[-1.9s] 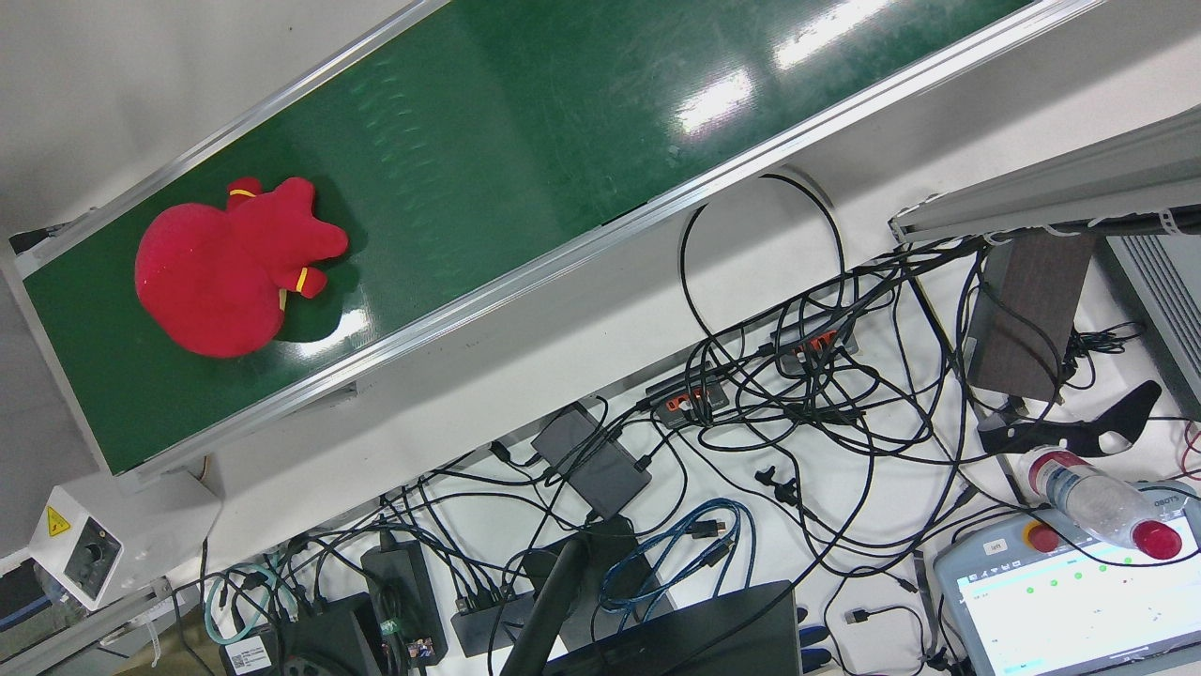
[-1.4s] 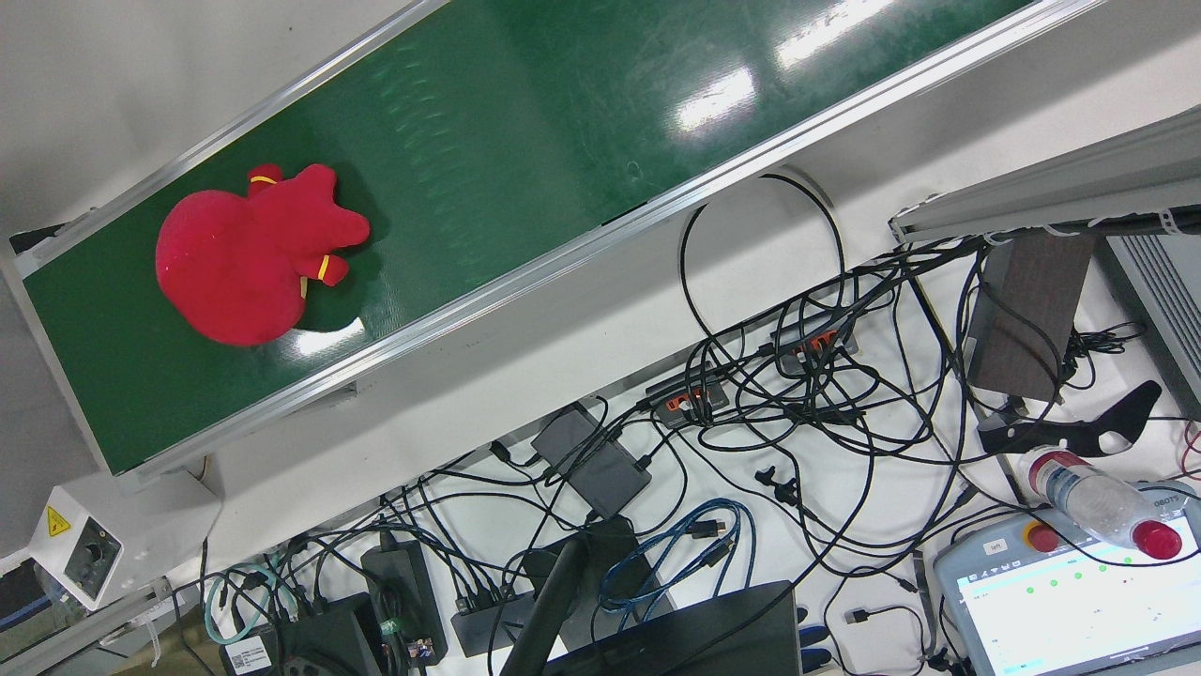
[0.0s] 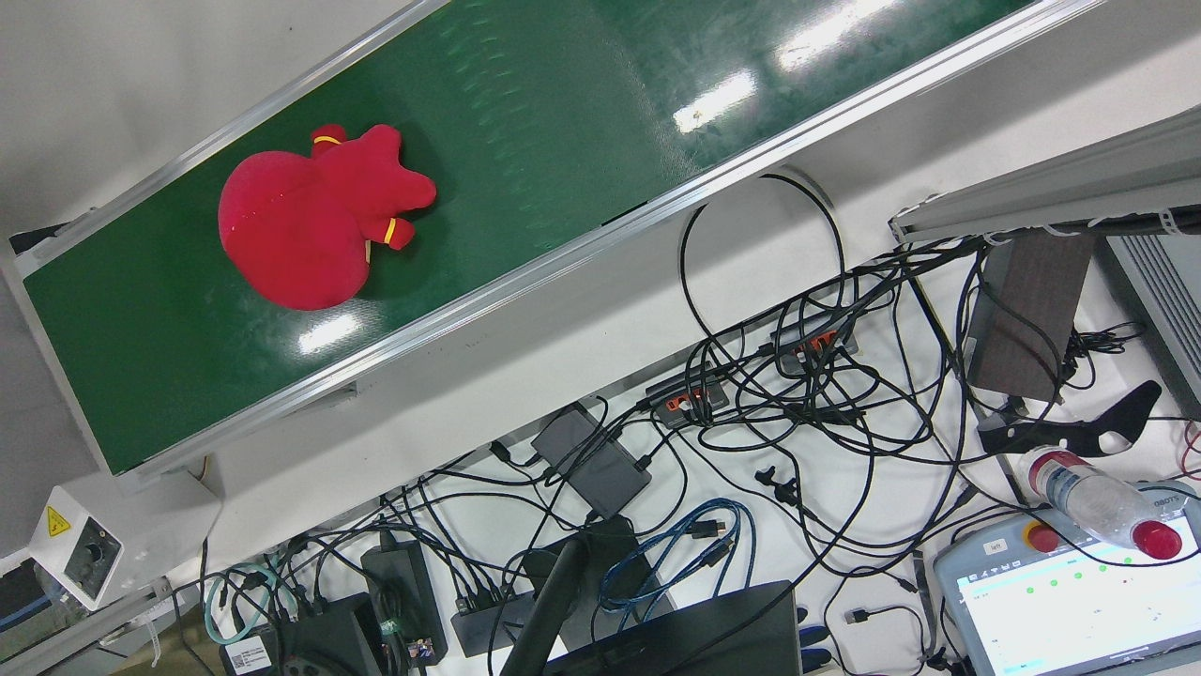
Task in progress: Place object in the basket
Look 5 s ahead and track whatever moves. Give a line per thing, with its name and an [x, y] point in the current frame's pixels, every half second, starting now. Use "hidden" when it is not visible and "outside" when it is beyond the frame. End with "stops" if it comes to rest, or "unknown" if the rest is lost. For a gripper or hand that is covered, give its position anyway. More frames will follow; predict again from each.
red plush toy: [321, 218] [344, 205] [367, 191] [391, 178] [417, 163] [443, 147] [468, 133] [492, 118] [518, 103] [544, 88] [571, 73]

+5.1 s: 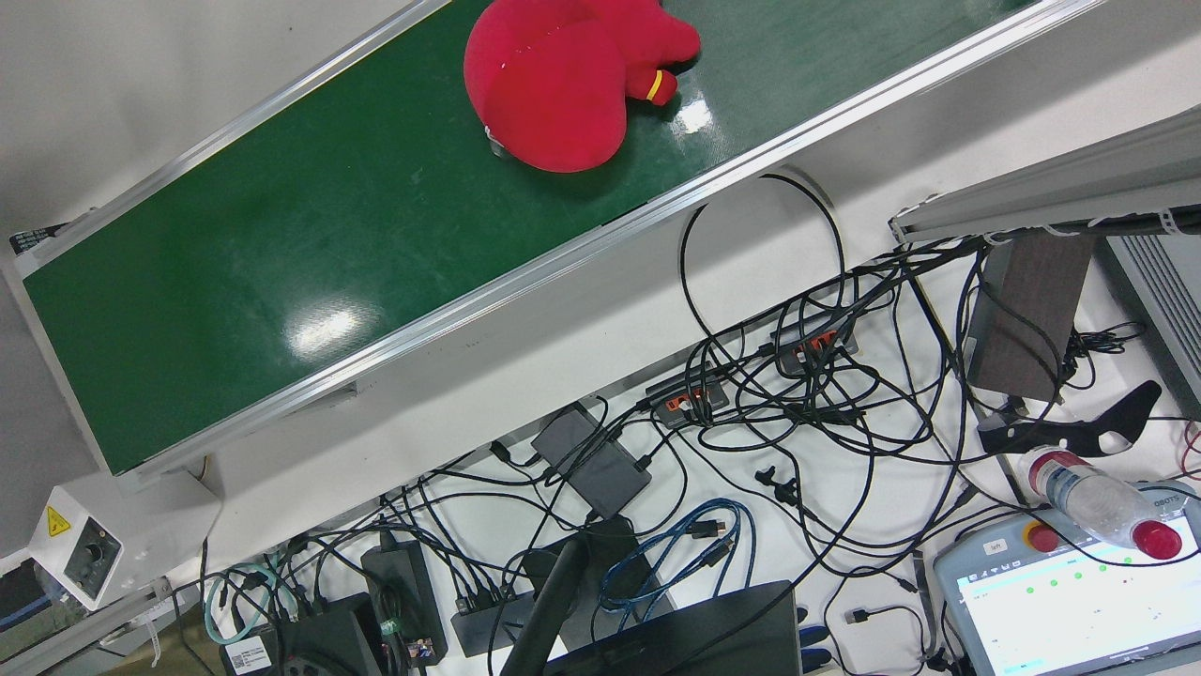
red plush toy: [574, 71] [602, 55] [632, 39] [662, 23] [693, 7] [724, 0] [756, 0] [787, 0] [803, 0] hidden hidden

